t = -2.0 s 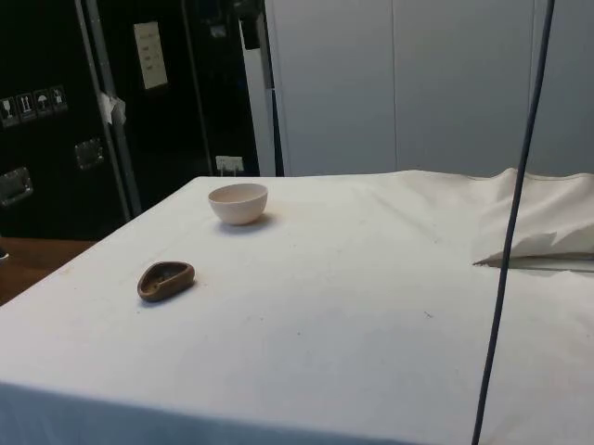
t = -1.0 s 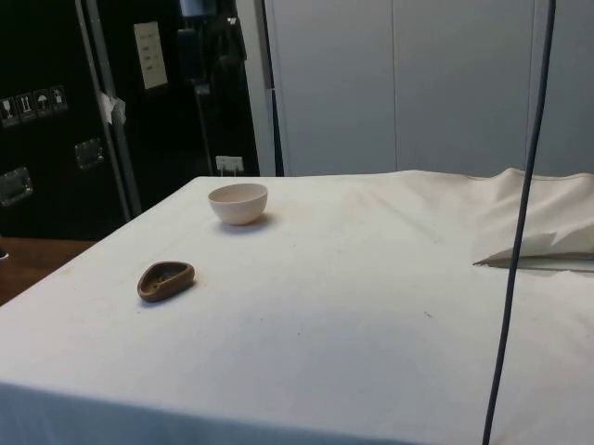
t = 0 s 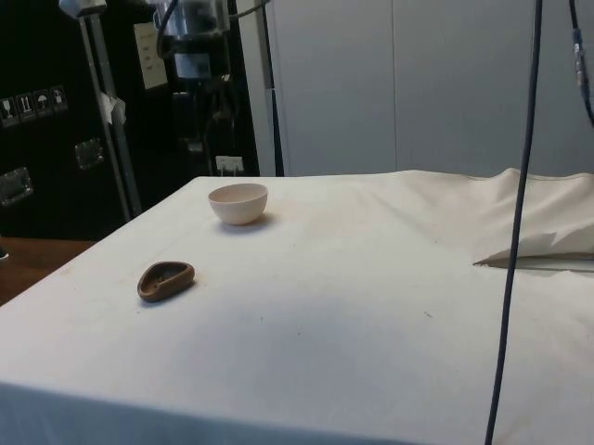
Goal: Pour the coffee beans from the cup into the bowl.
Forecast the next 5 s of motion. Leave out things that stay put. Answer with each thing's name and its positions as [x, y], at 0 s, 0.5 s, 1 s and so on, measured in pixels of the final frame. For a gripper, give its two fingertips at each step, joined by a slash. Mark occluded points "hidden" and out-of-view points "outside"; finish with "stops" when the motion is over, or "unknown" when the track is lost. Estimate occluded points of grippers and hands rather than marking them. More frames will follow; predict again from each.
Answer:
black robot gripper: [197, 167]/[226, 149] [194, 188]/[220, 170] [185, 209]/[213, 187] [176, 222]/[205, 202] [161, 234]/[192, 215] [164, 247]/[194, 227] [163, 259]/[192, 238] [162, 271]/[191, 249] [164, 273]/[192, 252] [165, 276]/[193, 255] [176, 271]/[182, 266]

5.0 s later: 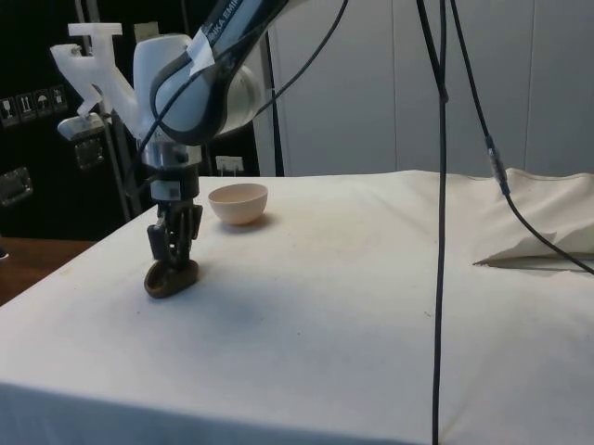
small brown cup: [172, 278] [164, 261] [161, 242] [165, 225] [171, 208] [180, 195] [189, 185] [199, 177] [208, 169] [217, 162] [226, 155]
black robot gripper: [176, 271]/[182, 266] [170, 251]/[175, 248] [167, 232]/[172, 228] [171, 215]/[176, 212] [176, 199]/[182, 196] [185, 187]/[190, 184] [193, 178]/[199, 175] [202, 169]/[208, 167] [212, 162]/[217, 159] [220, 155]/[226, 152] [229, 149]/[234, 146]

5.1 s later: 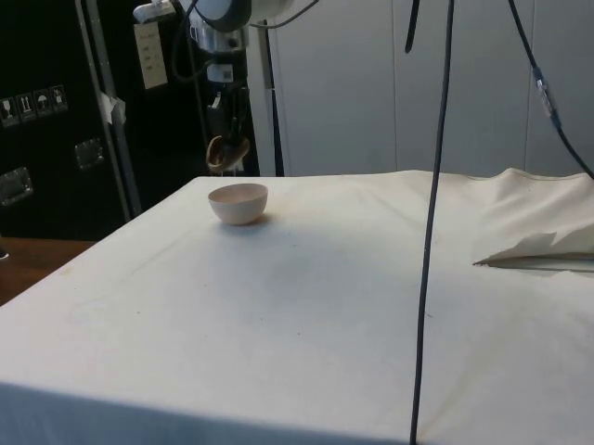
small brown cup: [227, 154] [231, 153] [235, 153] [238, 153] [240, 153] [241, 153] [240, 151] [239, 149] [240, 147] [242, 146] [242, 143]
black robot gripper: [230, 147]/[236, 145] [233, 146]/[239, 143] [236, 145]/[241, 142] [239, 145]/[244, 142] [240, 144]/[245, 141] [241, 143]/[246, 139] [241, 140]/[246, 136] [240, 139]/[246, 133] [242, 137]/[247, 132] [244, 136]/[248, 130] [244, 133]/[248, 127]

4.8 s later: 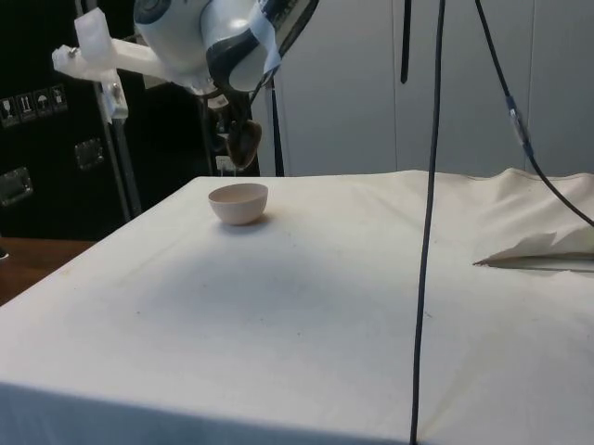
small brown cup: [244, 144] [239, 142] [237, 139] [236, 136] [235, 133] [233, 129] [231, 126] stops
black robot gripper: [245, 133]/[250, 128] [241, 132]/[246, 126] [239, 128]/[242, 122] [238, 124]/[240, 119] [237, 121]/[239, 115] [235, 117]/[237, 111] [232, 114]/[234, 108] stops

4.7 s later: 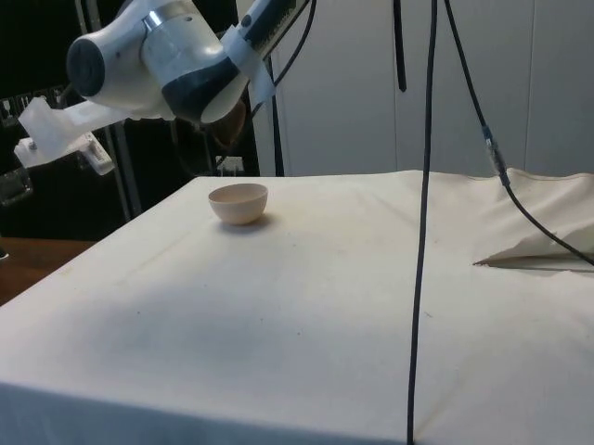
small brown cup: [227, 123] [225, 128] [223, 133] [221, 138] [218, 145] [216, 150] [213, 158] [205, 167] [198, 176] [194, 185] [197, 198]
black robot gripper: [228, 111]/[230, 106] [227, 116]/[229, 111] [225, 121]/[228, 115] [223, 127]/[227, 121] [221, 133]/[225, 128] [219, 139]/[223, 133] [216, 147]/[220, 142] [209, 156]/[213, 150] [203, 165]/[207, 159] [199, 175]/[203, 169] [203, 188]/[207, 182]

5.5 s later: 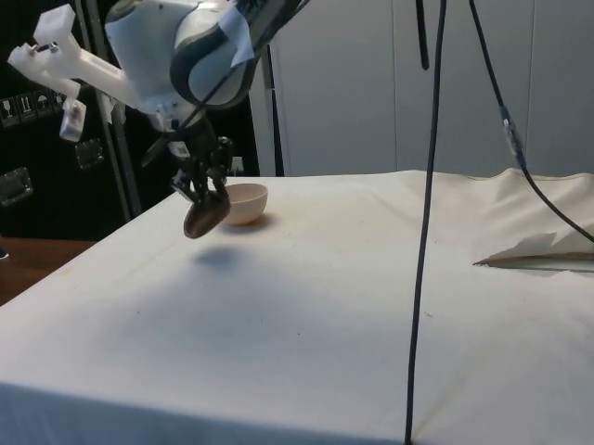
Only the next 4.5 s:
small brown cup: [207, 215] [224, 229] [239, 242] [244, 249] [247, 255] [251, 256] stops
black robot gripper: [213, 205]/[217, 199] [230, 219]/[235, 213] [246, 231]/[250, 227] [253, 238]/[257, 233] [258, 245]/[263, 240] [265, 248]/[269, 244] [251, 249]/[288, 231] [257, 227]/[301, 209] [266, 202]/[309, 184] [274, 182]/[315, 164]

